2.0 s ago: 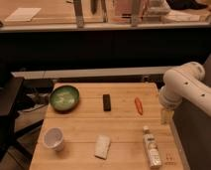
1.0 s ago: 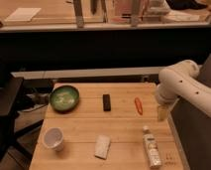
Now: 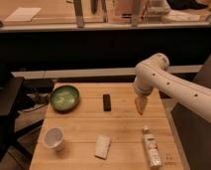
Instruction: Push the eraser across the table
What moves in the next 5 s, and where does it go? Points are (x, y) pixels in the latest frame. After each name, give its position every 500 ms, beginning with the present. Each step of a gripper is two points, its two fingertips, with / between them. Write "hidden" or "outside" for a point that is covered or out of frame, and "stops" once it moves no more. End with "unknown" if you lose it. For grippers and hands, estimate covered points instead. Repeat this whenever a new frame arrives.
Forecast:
robot's right gripper: (139, 109)/(132, 87) (134, 109)/(127, 88) (131, 110)/(125, 89) (129, 110)/(123, 90) (128, 110)/(122, 90) (126, 110)/(120, 90) (125, 110)/(119, 91) (124, 110)/(118, 91) (123, 110)/(117, 92) (121, 108)/(117, 94) (119, 105)/(117, 97)

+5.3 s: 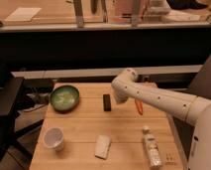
robot's right gripper: (116, 103)/(116, 101) (114, 104)/(114, 102) (114, 105)/(113, 104) (113, 106)/(113, 105) (113, 107)/(113, 106) (113, 108)/(112, 107) (112, 108)/(111, 107) (111, 108)/(110, 107) (109, 108)/(109, 107) (107, 109)/(107, 107) (104, 109)/(103, 108)

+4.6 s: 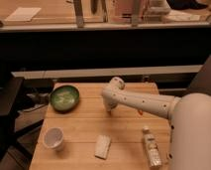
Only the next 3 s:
robot's right gripper: (107, 109)/(106, 108) (104, 110)/(103, 109) (101, 110)/(101, 109) (100, 110)/(99, 109) stops

